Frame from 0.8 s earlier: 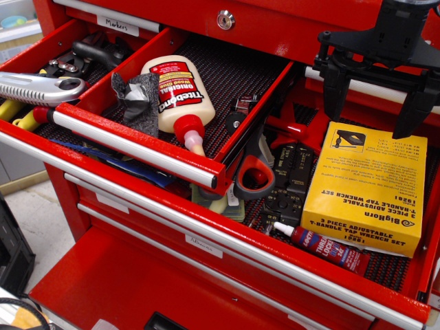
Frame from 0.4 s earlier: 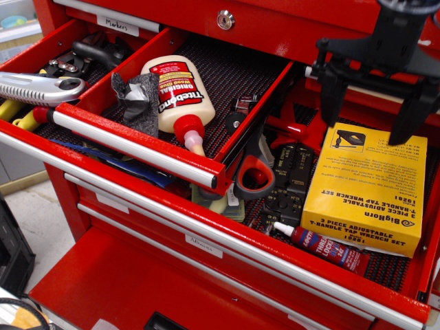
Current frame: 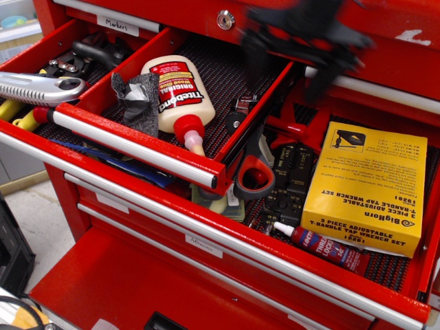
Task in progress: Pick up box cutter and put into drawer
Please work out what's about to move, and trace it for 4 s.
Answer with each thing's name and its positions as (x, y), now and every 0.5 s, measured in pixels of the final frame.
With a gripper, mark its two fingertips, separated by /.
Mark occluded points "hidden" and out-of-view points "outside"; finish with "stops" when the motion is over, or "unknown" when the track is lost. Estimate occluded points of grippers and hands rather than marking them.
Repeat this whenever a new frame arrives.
silver box cutter: (38, 89) (38, 89) (38, 89) (38, 89) (38, 89) (41, 90) (49, 52) (134, 15) (170, 70)
black robot gripper: (252, 80)/(309, 104) (140, 54)/(195, 61) (64, 49)/(116, 42) (40, 73)/(88, 58) (17, 97)/(61, 74) (13, 108)/(51, 80) (14, 67)/(54, 42) (88, 24)/(136, 7) (138, 52)/(188, 42)

